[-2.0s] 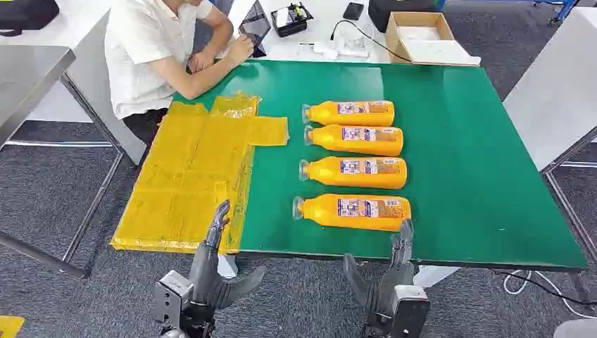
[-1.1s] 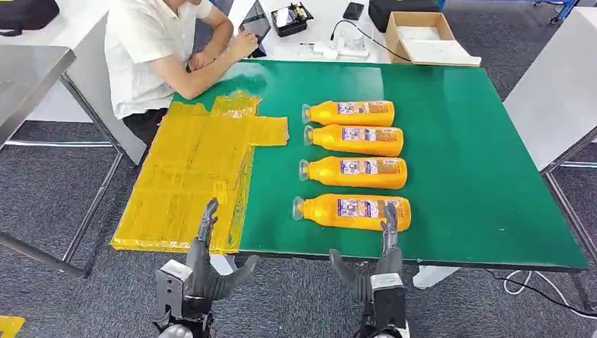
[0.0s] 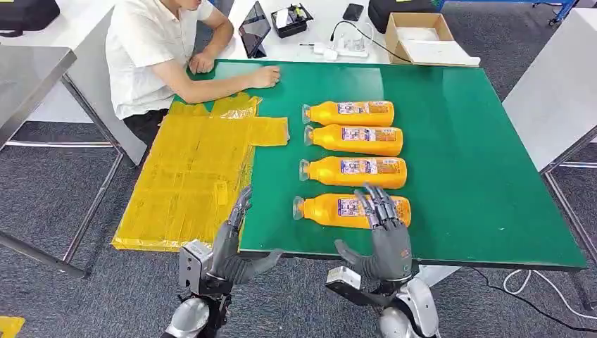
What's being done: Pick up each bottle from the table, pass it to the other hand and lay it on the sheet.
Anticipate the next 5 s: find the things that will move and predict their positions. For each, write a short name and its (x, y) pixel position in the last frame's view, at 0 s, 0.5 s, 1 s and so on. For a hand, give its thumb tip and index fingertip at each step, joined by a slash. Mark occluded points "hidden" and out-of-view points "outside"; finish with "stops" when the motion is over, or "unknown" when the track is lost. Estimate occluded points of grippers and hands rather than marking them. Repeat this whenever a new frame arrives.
orange detergent bottle: (354, 211) (354, 211) (354, 211) (354, 211) (354, 211) (354, 211) (354, 211) (354, 211) (355, 209) (357, 202) (360, 190)
left robot hand: (280, 252)/(250, 188) (280, 247)/(249, 186) (278, 246)/(246, 186) (276, 246)/(243, 187) (275, 247)/(243, 188) (274, 247)/(243, 189) (276, 249)/(244, 190) (276, 249)/(245, 190) (276, 249)/(247, 190) (278, 245)/(248, 186) (262, 239)/(240, 185)
right robot hand: (338, 242)/(358, 191) (346, 246)/(354, 194) (356, 247)/(357, 196) (368, 247)/(365, 197) (359, 237)/(356, 188) (368, 241)/(368, 190) (372, 239)/(377, 188) (376, 237)/(388, 188) (378, 234)/(390, 188) (381, 230)/(393, 189) (376, 227)/(389, 190)

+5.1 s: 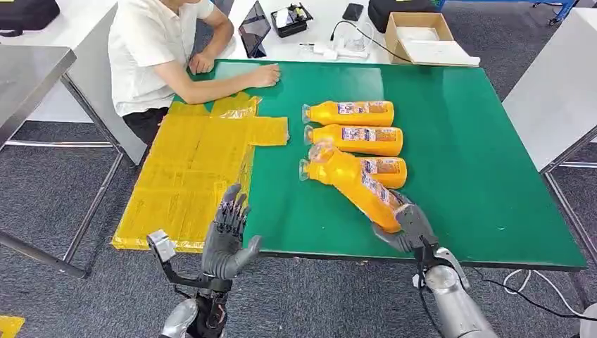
orange detergent bottle: (361, 188) (340, 184) (283, 195) (241, 209) (233, 207) (226, 205) (221, 197) (194, 177) (184, 185) (188, 189) (194, 189)
left robot hand: (258, 238)/(238, 185) (254, 233)/(237, 186) (258, 230)/(247, 185) (260, 227)/(245, 184) (255, 226)/(239, 182) (249, 224)/(233, 180) (248, 215)/(220, 178) (188, 193)/(191, 156) (199, 203)/(190, 164) (202, 206)/(197, 169) (207, 207)/(207, 167)
right robot hand: (374, 226)/(388, 190) (350, 222)/(368, 184) (304, 234)/(316, 190) (272, 248)/(283, 203) (272, 258)/(284, 212) (272, 268)/(284, 222) (276, 263)/(282, 220) (324, 260)/(307, 205) (328, 256)/(306, 201) (325, 251)/(303, 198) (323, 246)/(303, 197)
human hand (seated person's right) on the left: (274, 65)/(280, 70) (275, 66)/(282, 71) (275, 66)/(282, 71) (275, 66)/(281, 71) (273, 66)/(280, 70) (272, 66)/(278, 69) (274, 65)/(280, 70) (275, 66)/(281, 71) (277, 63)/(284, 66) (307, 107)/(310, 117) (323, 163)/(325, 175)
human hand (seated person's left) on the right: (190, 62)/(194, 73) (180, 51)/(181, 61) (127, 16)/(115, 22) (101, 33)/(89, 41) (102, 33)/(89, 42) (102, 33)/(90, 43) (127, 24)/(114, 29) (197, 7)/(201, 1) (204, 7)/(211, 1) (213, 12)/(224, 4) (216, 21)/(230, 9)
bystander's hand: outside outside outside outside outside outside outside (565, 161)/(552, 169) (543, 155)/(528, 162) (569, 166)/(557, 172) (592, 162)/(583, 168)

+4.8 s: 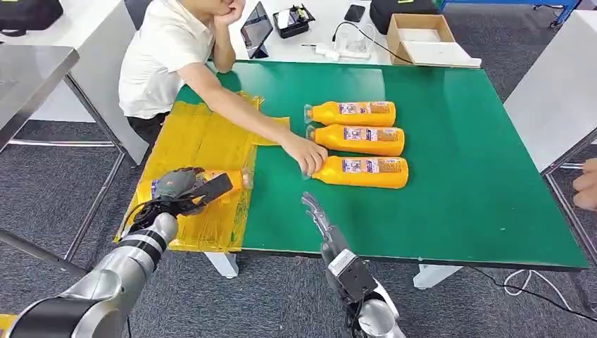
orange detergent bottle: (192, 188) (196, 190) (198, 189) (201, 174) (218, 112) (227, 97) stops
orange detergent bottle: (356, 172) (358, 199) (361, 213) (360, 212) (361, 211) (360, 210) (359, 206) (358, 205) (354, 197) (352, 192) (340, 191)
left robot hand: (203, 206)/(203, 170) (214, 207)/(212, 162) (226, 200)/(211, 151) (234, 189)/(205, 132) (245, 200)/(208, 134) (266, 229)/(226, 158) (274, 229)/(235, 159) (283, 230)/(246, 161) (282, 229)/(248, 161) (281, 227)/(250, 162) (273, 224)/(246, 165)
right robot hand: (324, 247)/(303, 197) (321, 245)/(302, 197) (325, 248)/(315, 198) (321, 249)/(336, 191) (330, 247)/(357, 188) (376, 233)/(403, 175) (377, 228)/(389, 177) (376, 226)/(384, 181) (374, 222)/(380, 183) (373, 219)/(378, 185) (362, 220)/(368, 184)
human hand (seated person's right) on the left: (324, 152)/(321, 167) (322, 179)/(331, 188) (304, 187)/(311, 197) (240, 161)/(240, 174) (251, 105)/(260, 117) (262, 98)/(270, 109) (274, 118)/(280, 125) stops
human hand (seated person's left) on the right: (216, 18)/(230, 7) (216, 25)/(230, 12) (215, 28)/(230, 13) (210, 23)/(226, 10) (206, 19)/(223, 7) (210, 18)/(226, 7) (209, 21)/(225, 8) (206, 25)/(223, 9) (210, 25)/(226, 10) stops

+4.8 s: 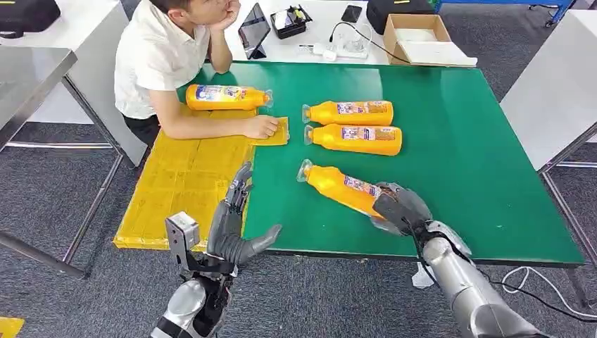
orange detergent bottle: (352, 191) (323, 191) (294, 191) (275, 197) (263, 209) (252, 217) (242, 216) (231, 214) (218, 202) (205, 191) (196, 184)
orange detergent bottle: (356, 139) (356, 139) (356, 139) (356, 139) (356, 139) (356, 139) (356, 139) (356, 139) (356, 139) (356, 139) (358, 157)
left robot hand: (280, 226)/(249, 163) (263, 221)/(242, 168) (246, 217)/(236, 173) (246, 218)/(238, 175) (255, 222)/(246, 176) (262, 225)/(249, 179) (256, 220)/(236, 184) (250, 216)/(222, 190) (235, 210)/(217, 179) (220, 204)/(213, 169) (213, 201)/(212, 162)
right robot hand: (372, 218)/(378, 185) (346, 221)/(352, 184) (319, 224)/(326, 183) (302, 232)/(308, 188) (290, 243)/(294, 198) (281, 252)/(286, 205) (283, 254)/(297, 199) (285, 255)/(308, 192) (292, 252)/(320, 188) (300, 250)/(332, 184) (312, 247)/(342, 182)
human hand (seated person's right) on the left: (272, 119)/(278, 125) (273, 118)/(278, 124) (273, 117)/(279, 124) (273, 116)/(279, 123) (273, 116)/(279, 123) (275, 115)/(281, 121) (286, 111)/(292, 117) (297, 106)/(303, 113) (311, 113)/(319, 121) (326, 120)/(335, 129) (336, 143)/(347, 153)

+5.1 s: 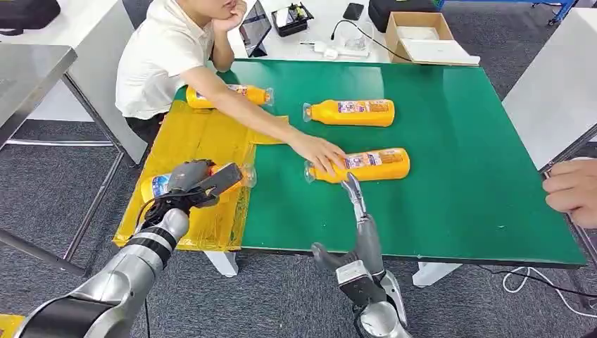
orange detergent bottle: (196, 184) (198, 191) (198, 191) (194, 191) (199, 166) (217, 122) (220, 116) stops
orange detergent bottle: (359, 166) (358, 203) (357, 204) (356, 205) (356, 205) (356, 205) (356, 205) (355, 203) (354, 199) (354, 199) (359, 198)
left robot hand: (215, 201)/(213, 162) (217, 211)/(220, 163) (233, 206)/(227, 158) (230, 192)/(209, 140) (201, 178)/(159, 120) (184, 184)/(136, 124) (197, 187)/(149, 125) (214, 187)/(170, 126) (225, 189)/(187, 129) (225, 199)/(191, 140) (221, 205)/(187, 146)
right robot hand: (315, 247)/(343, 182) (343, 237)/(349, 178) (345, 241)/(350, 183) (337, 251)/(351, 193) (340, 251)/(367, 194) (367, 232)/(389, 181) (370, 227)/(384, 175) (367, 223)/(371, 173) (360, 220)/(362, 176) (360, 219)/(360, 176) (368, 221)/(371, 183)
human hand (seated person's right) on the left: (337, 152)/(348, 163) (332, 184)/(343, 191) (324, 151)/(336, 158) (279, 149)/(288, 158) (226, 153)/(234, 167) (244, 113)/(252, 126) (254, 121)/(261, 131) (259, 148)/(265, 154) stops

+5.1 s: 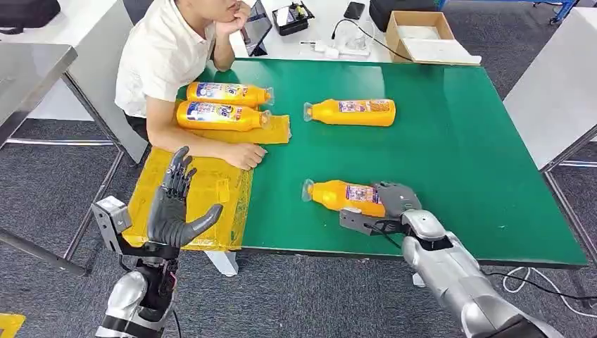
orange detergent bottle: (360, 198) (365, 202) (349, 208) (337, 208) (323, 194) (258, 205) (254, 203) (254, 208) (254, 213) (242, 212) (213, 202)
left robot hand: (220, 206)/(187, 148) (213, 204)/(181, 149) (217, 215)/(190, 166) (230, 228)/(206, 178) (268, 252)/(247, 194) (282, 250)/(260, 184) (275, 238)/(263, 176) (272, 235)/(262, 181) (269, 232)/(261, 185) (256, 223)/(245, 183) (228, 203)/(206, 172)
right robot hand: (370, 221)/(373, 185) (374, 227)/(382, 190) (359, 237)/(370, 199) (345, 240)/(357, 200) (327, 229)/(341, 186) (271, 240)/(278, 190) (271, 242)/(277, 193) (269, 245)/(277, 199) (268, 249)/(278, 204) (259, 261)/(266, 209) (238, 285)/(235, 214)
human hand (seated person's right) on the left: (259, 148)/(265, 154) (259, 148)/(265, 155) (259, 148)/(265, 154) (259, 148)/(265, 154) (259, 148)/(265, 154) (258, 147)/(264, 153) (257, 147)/(263, 153) (257, 147)/(263, 153) (257, 147)/(263, 153) (271, 135)/(277, 140) (304, 107)/(313, 108)

